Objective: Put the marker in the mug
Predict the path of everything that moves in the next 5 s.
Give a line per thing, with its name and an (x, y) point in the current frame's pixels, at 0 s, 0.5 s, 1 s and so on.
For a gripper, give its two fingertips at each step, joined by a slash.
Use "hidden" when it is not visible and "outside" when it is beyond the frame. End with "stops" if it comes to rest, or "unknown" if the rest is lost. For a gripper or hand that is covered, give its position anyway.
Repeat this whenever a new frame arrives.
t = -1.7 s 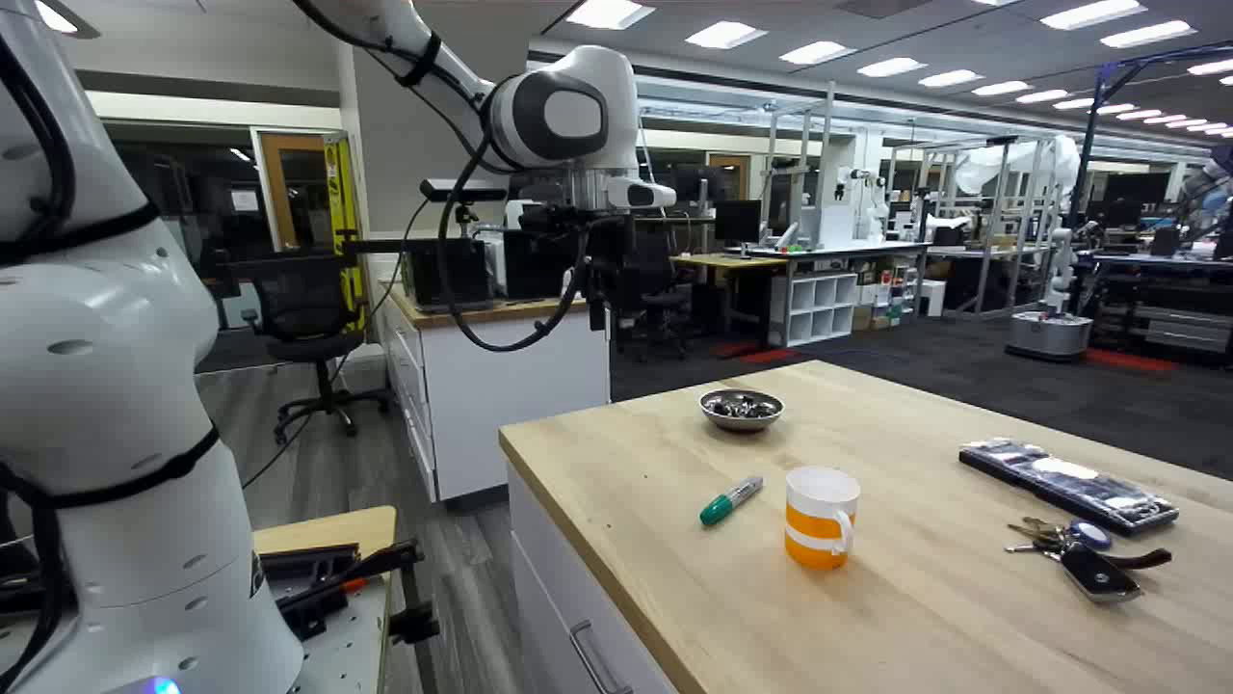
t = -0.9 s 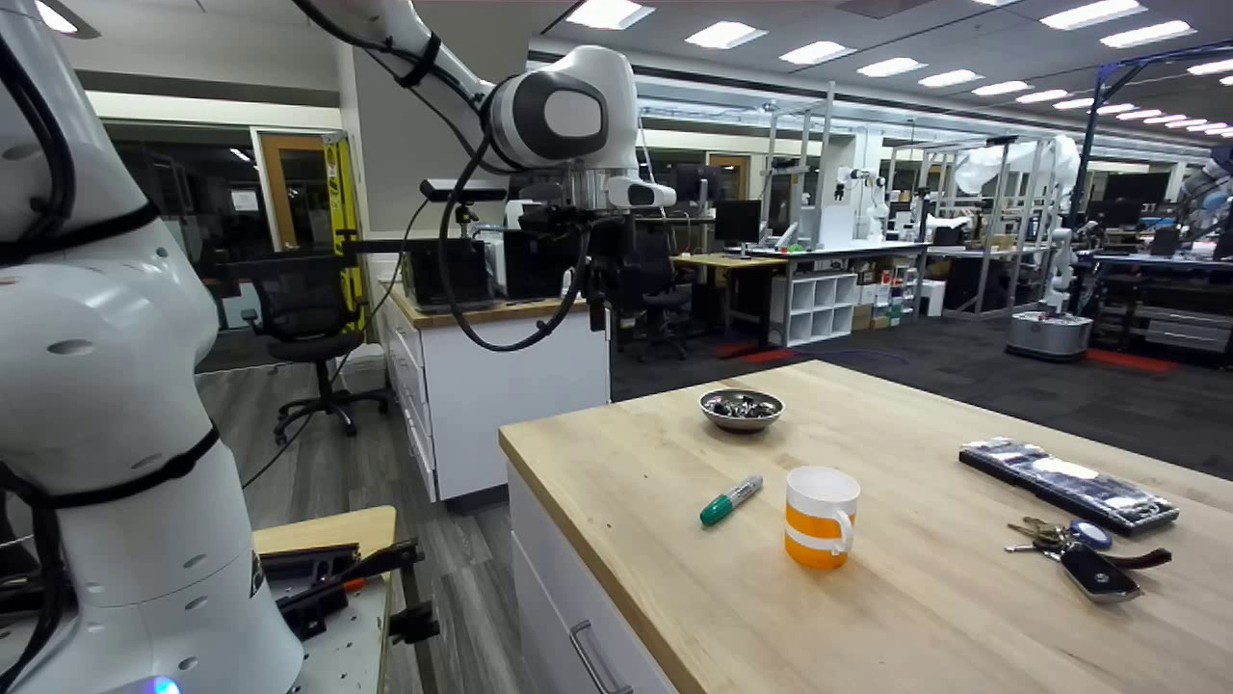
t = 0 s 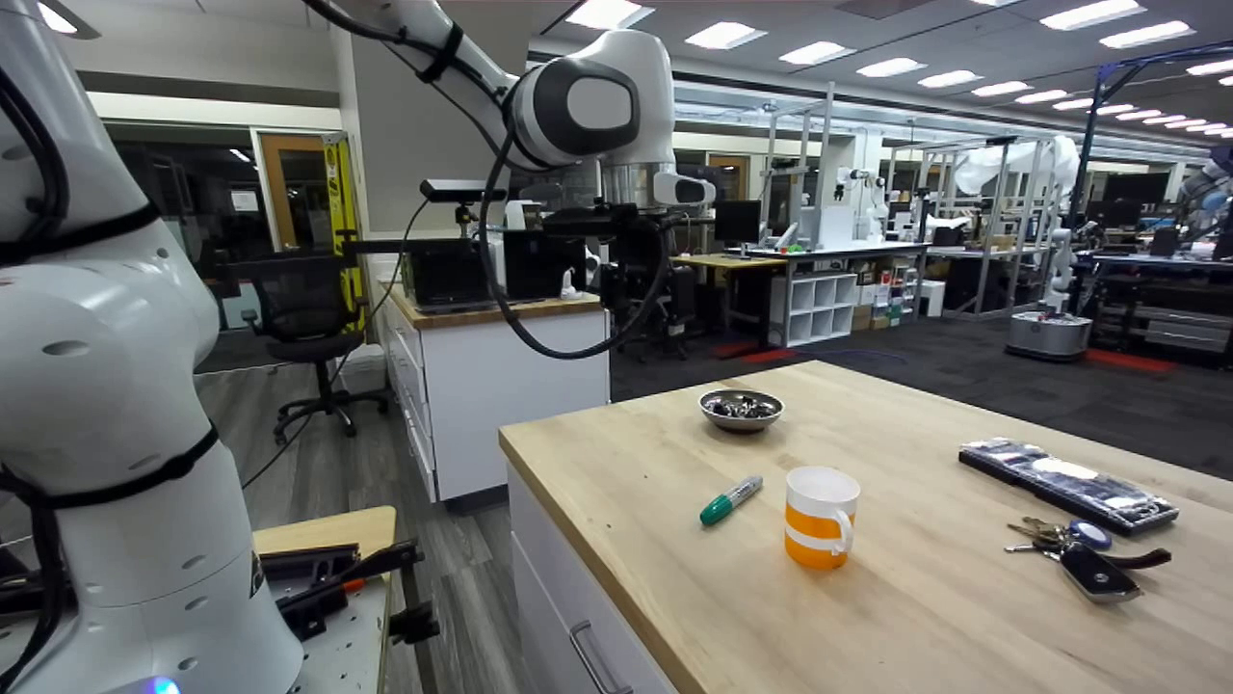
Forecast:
gripper: (671, 352)/(626, 341) (698, 367)/(642, 356) (713, 391)/(651, 379) (712, 393)/(650, 381) (716, 416)/(653, 404) (727, 437)/(664, 425) (732, 460)/(670, 446) (742, 490)/(679, 472) (740, 517)/(678, 496) (734, 524)/(676, 502) (732, 521)/(702, 509)

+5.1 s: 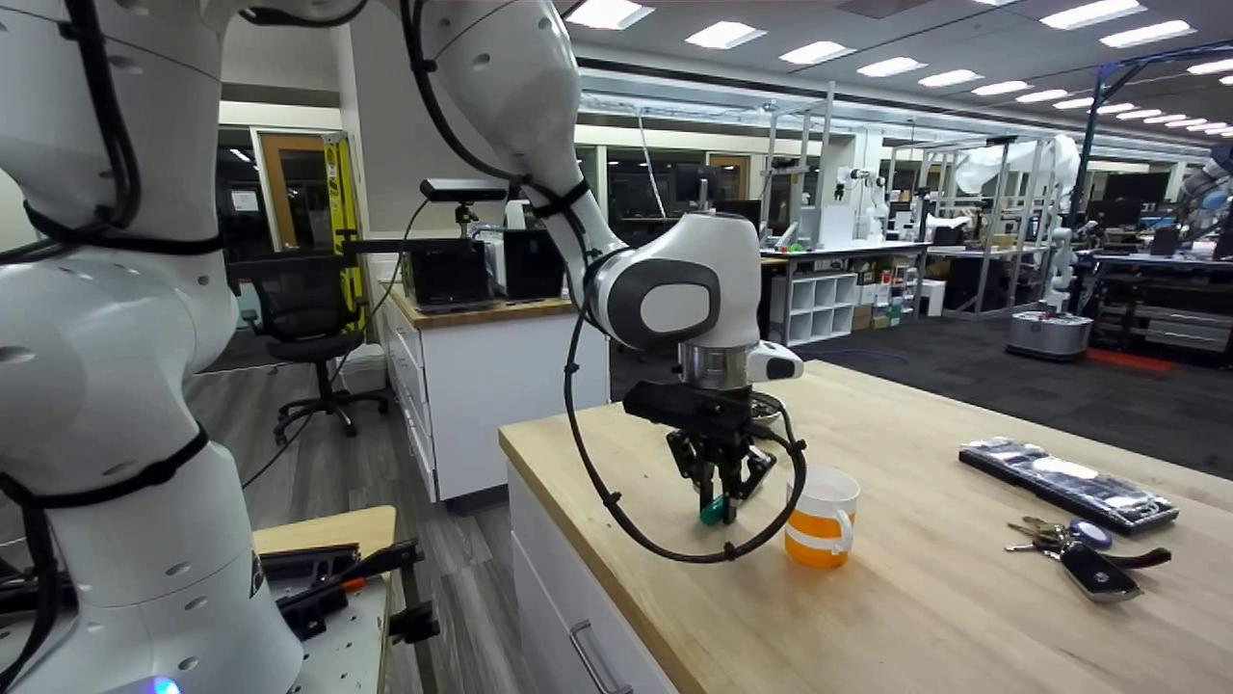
green-capped marker: (732, 499) (732, 494) (737, 465) (754, 426) (779, 412) (790, 416) (790, 429) (786, 439) (786, 446) (799, 455) (809, 477)
gripper: (729, 519)/(707, 510) (729, 516)/(714, 510) (739, 485)/(725, 480) (751, 447)/(735, 442) (785, 425)/(767, 421) (794, 434)/(774, 429) (794, 442)/(772, 436) (789, 449)/(768, 442) (791, 455)/(769, 448) (809, 458)/(786, 451) (821, 472)/(799, 465)

